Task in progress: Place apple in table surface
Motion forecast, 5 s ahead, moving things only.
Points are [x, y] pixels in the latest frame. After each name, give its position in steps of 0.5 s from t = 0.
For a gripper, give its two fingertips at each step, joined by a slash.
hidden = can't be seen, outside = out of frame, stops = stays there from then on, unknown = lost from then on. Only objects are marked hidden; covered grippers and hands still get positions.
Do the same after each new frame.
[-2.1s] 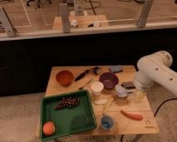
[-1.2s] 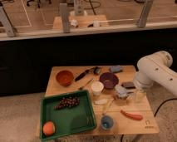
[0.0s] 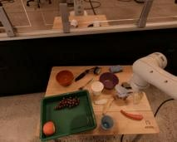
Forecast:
robot's right gripper: [135, 104]/[128, 84] [120, 109]/[107, 91] [105, 120]/[84, 109] [103, 121]/[81, 112] [103, 121]/[80, 112] [86, 117]/[62, 115] [66, 116]/[40, 121] [64, 115]/[38, 121] [65, 114]/[40, 120] [69, 112]/[46, 116] [72, 113]/[51, 115]

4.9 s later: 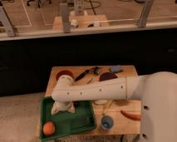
robot's right gripper: [72, 113]/[51, 116] [71, 117]/[50, 117] [71, 118]/[50, 116] [70, 123]/[51, 115] [69, 125]/[50, 117] [67, 125]/[48, 117] [65, 128]/[46, 120] [63, 130]/[44, 121] [62, 131]/[43, 123] [60, 132]/[42, 125] [55, 132]/[45, 128]

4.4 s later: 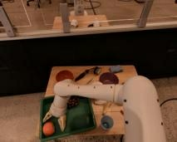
red-yellow apple: [49, 129] [51, 128] [54, 128] [57, 125] [57, 122] [53, 121] [49, 119] stops
robot's right gripper: [61, 132]/[42, 124] [55, 132]/[45, 128] [56, 132]/[46, 128] [62, 125]/[53, 119] [63, 123]/[50, 113] [59, 117]/[45, 108] [59, 113]/[44, 104] [62, 119]/[50, 109] [64, 124]/[53, 113] [63, 125]/[52, 113] [62, 123]/[53, 110]

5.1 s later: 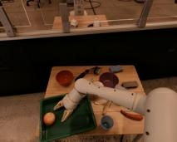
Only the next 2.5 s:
robot's right gripper: [62, 123]/[53, 110] [60, 124]/[52, 111] [58, 125]/[49, 113] [55, 126]/[47, 114] [54, 128]/[46, 116] [54, 129]/[46, 117]

